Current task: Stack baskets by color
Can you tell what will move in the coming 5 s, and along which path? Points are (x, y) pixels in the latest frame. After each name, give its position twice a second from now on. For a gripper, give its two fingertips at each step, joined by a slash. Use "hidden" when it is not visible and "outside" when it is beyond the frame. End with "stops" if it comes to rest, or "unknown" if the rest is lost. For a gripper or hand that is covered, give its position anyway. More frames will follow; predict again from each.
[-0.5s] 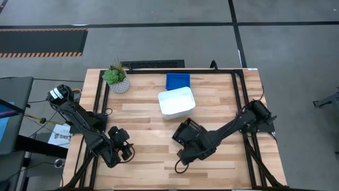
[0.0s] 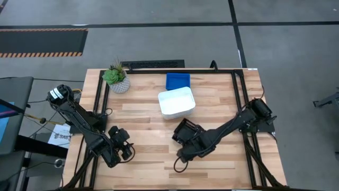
robot's left gripper: (130, 138)/(133, 143) (130, 138)/(133, 143) (130, 138)/(133, 143) (130, 138)/(133, 143) (132, 142)/(134, 147) (123, 124)/(120, 132) (107, 115)/(102, 123) (113, 123)/(108, 130) (122, 135)/(117, 141) (123, 137)/(118, 144) (123, 137)/(118, 144)
robot's right gripper: (184, 140)/(184, 139) (185, 142)/(185, 141) (184, 141)/(185, 140) (184, 143)/(186, 139) (183, 140)/(185, 135) (194, 133)/(194, 127) (218, 119)/(216, 112) (219, 121)/(217, 116) (218, 124)/(215, 119) (214, 125)/(212, 120) (212, 124)/(211, 119)

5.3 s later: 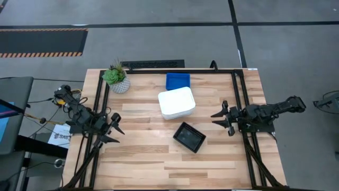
robot's left gripper: (124, 135)/(120, 142) (128, 127)/(125, 134) (131, 119)/(129, 126) stops
robot's right gripper: (211, 122)/(210, 117) (210, 113)/(210, 108) stops

